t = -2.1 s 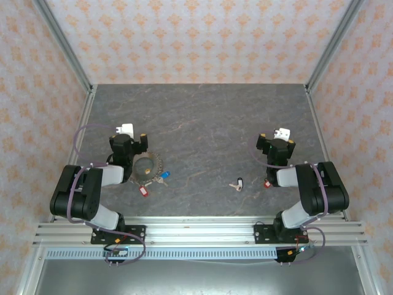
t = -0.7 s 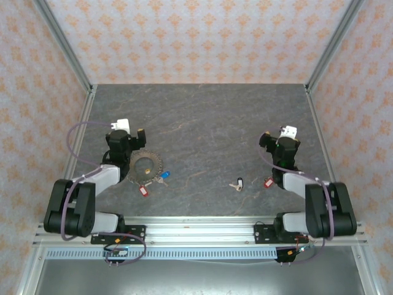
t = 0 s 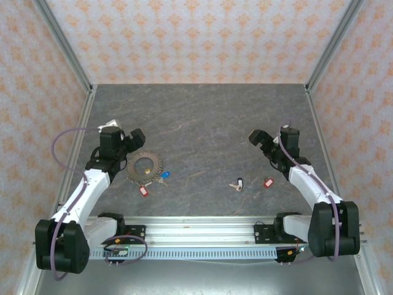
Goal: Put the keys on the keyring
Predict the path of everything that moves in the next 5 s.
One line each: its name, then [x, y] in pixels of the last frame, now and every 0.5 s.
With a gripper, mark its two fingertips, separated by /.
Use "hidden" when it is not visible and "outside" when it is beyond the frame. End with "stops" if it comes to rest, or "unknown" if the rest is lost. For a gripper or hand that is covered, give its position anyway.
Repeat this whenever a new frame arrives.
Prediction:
metal keyring disc with tagged keys: [144, 167] [144, 167] [144, 167] [146, 167] [149, 166] [159, 165] [178, 164] [190, 163] stops
robot's left gripper: [120, 142]/[138, 133] [139, 158]/[154, 152] [148, 162]/[161, 157] [150, 163]/[162, 158] [157, 161]/[168, 157] [176, 162]/[187, 160] [198, 164]/[209, 163] [173, 154]/[182, 153] [172, 160]/[179, 159] stops
robot's right gripper: [253, 136]/[267, 148] [241, 138]/[250, 149] [223, 141]/[233, 149] [198, 150]/[208, 155] [199, 148]/[209, 154] [211, 148]/[220, 154] [220, 151]/[227, 157] [208, 153]/[213, 157] [207, 158]/[211, 161] [204, 160]/[208, 163] [202, 158]/[205, 161]

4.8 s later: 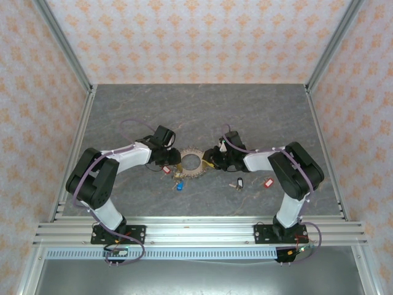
metal keyring disc with tagged keys: [190, 163] [190, 161] [193, 151] [195, 141] [193, 136] [193, 132] [193, 127] [191, 120] [189, 113] [193, 115] [193, 115]
robot's left gripper: [173, 161]/[178, 160] [173, 161]/[178, 160] [165, 154]/[177, 150] [167, 141]/[180, 136] [177, 134]/[186, 129] [179, 130]/[181, 127] [180, 125]/[181, 124] [178, 118]/[179, 118] [174, 110]/[174, 109] [179, 112]/[180, 112] [179, 112]/[180, 112]
robot's right gripper: [203, 159]/[206, 161] [202, 158]/[204, 159] [206, 152]/[206, 152] [209, 137]/[209, 137] [207, 132]/[207, 132] [208, 128]/[208, 128] [208, 124]/[209, 125] [216, 118]/[220, 122] [224, 130]/[229, 128] [208, 148]/[210, 146] [202, 143]/[205, 139]

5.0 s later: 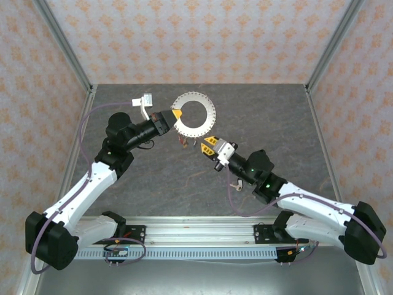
robot's right gripper: [202, 143]/[205, 139] [203, 141]/[207, 136] [199, 146]/[203, 141] [200, 144]/[205, 138] [201, 141]/[205, 136] [198, 150]/[201, 145] [204, 147]/[208, 141] [202, 140]/[204, 137] [203, 141]/[206, 137] [204, 136]/[204, 136] [210, 143]/[211, 140]

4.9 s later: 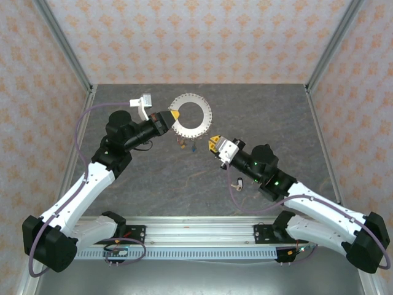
robot's right gripper: [210, 141]/[211, 139] [204, 143]/[207, 139] [203, 136]/[207, 131] [200, 139]/[202, 137] [201, 143]/[202, 142] [202, 147]/[204, 144] [203, 146]/[206, 142] [203, 145]/[205, 140] [201, 140]/[202, 137] [204, 138]/[204, 138] [201, 142]/[201, 142]

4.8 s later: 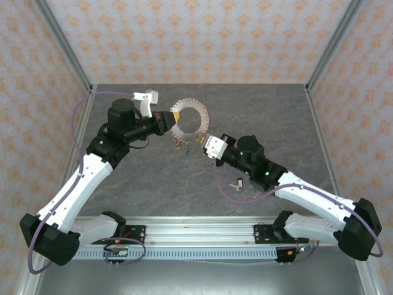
robot's right gripper: [203, 140]/[203, 140] [200, 143]/[200, 143] [203, 151]/[203, 151] [203, 150]/[204, 146] [198, 145]/[201, 141] [197, 142]/[200, 138] [198, 139]/[200, 136] stops

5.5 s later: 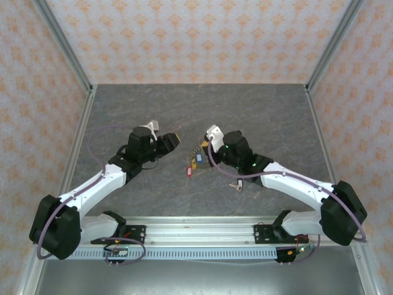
metal keyring disc with tagged keys: [201, 158] [200, 162] [198, 168] [205, 172] [203, 170] [203, 170] [201, 172] [201, 172] [203, 172] stops
robot's left gripper: [172, 143]/[178, 138] [161, 145]/[171, 139] [159, 140]/[171, 137] [180, 141]/[187, 151] [195, 157]/[197, 164] [198, 160]/[200, 167] [199, 161]/[200, 167] [202, 161]/[203, 163] [202, 164]/[202, 164] stops
robot's right gripper: [204, 144]/[204, 144] [202, 151]/[202, 151] [200, 164]/[200, 164] [207, 163]/[207, 163] [207, 164]/[207, 164] [205, 162]/[205, 162] [204, 163]/[204, 163] [204, 163]/[204, 163] [204, 165]/[204, 165] [205, 166]/[206, 164] [205, 167]/[206, 162]

